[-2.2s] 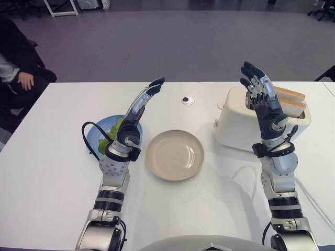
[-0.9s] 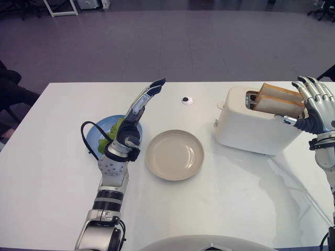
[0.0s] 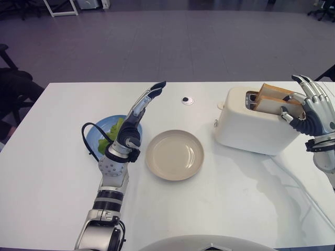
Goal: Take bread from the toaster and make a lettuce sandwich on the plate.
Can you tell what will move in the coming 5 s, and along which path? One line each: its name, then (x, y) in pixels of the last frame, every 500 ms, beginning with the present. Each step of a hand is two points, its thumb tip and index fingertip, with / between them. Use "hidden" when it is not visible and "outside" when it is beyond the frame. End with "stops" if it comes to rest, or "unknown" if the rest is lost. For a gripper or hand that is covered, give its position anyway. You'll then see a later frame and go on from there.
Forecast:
slice of bread: (277, 115) (244, 130) (211, 144) (184, 156) (182, 158) (181, 160) (174, 158) stops
green lettuce leaf: (113, 136) (114, 135) (115, 133) (116, 132) (117, 133) (117, 133) (122, 135) (122, 135) (122, 135) (121, 135) (133, 127)
left robot hand: (139, 147)/(162, 90) (131, 147)/(147, 106) (123, 147)/(132, 121) (117, 147)/(120, 134) (123, 150)/(120, 133) (128, 152)/(119, 133) (118, 150)/(125, 136) (122, 131)/(129, 120) (122, 140)/(123, 124) (116, 147)/(119, 135) (125, 134)/(127, 123)
right robot hand: (282, 108)/(284, 99) (247, 120)/(248, 112) (213, 132)/(212, 126) (185, 143)/(182, 134) (184, 145)/(180, 123) (183, 147)/(177, 112) (188, 141)/(182, 102) (192, 137)/(186, 95) (192, 138)/(185, 96) (192, 139)/(183, 99) (193, 138)/(186, 96)

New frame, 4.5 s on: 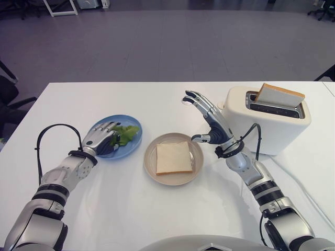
slice of bread: (174, 158) (174, 158) (174, 158) (174, 158) (174, 158) (174, 158) (174, 158) (172, 159) (171, 159) (171, 157) (172, 149)
slice of bread: (279, 102) (279, 102) (279, 102) (279, 102) (271, 103) (250, 105) (230, 106) (190, 148) (178, 161) (177, 159) (176, 150)
green lettuce leaf: (121, 135) (133, 127) (158, 129) (172, 145) (177, 154) (177, 154) (177, 154) (175, 154) (174, 154) (174, 151) (175, 143)
beige plate: (173, 159) (173, 159) (173, 159) (173, 159) (173, 159) (173, 159) (173, 159) (172, 160) (171, 161) (171, 158) (171, 150)
left robot hand: (116, 147)/(119, 135) (125, 134)/(127, 123) (149, 134)/(150, 123) (165, 152)/(170, 132) (165, 158)/(171, 129) (150, 145)/(155, 112) (135, 133)/(139, 94) (87, 172)/(139, 119) (141, 195)/(175, 160) (159, 194)/(182, 165) (158, 182)/(176, 159)
right robot hand: (192, 139)/(183, 99) (193, 138)/(186, 96) (209, 132)/(205, 77) (245, 118)/(253, 74) (261, 108)/(276, 80) (247, 105)/(258, 83) (233, 102)/(239, 85) (190, 141)/(191, 128) (177, 155)/(179, 140) (192, 132)/(187, 100) (197, 129)/(189, 98)

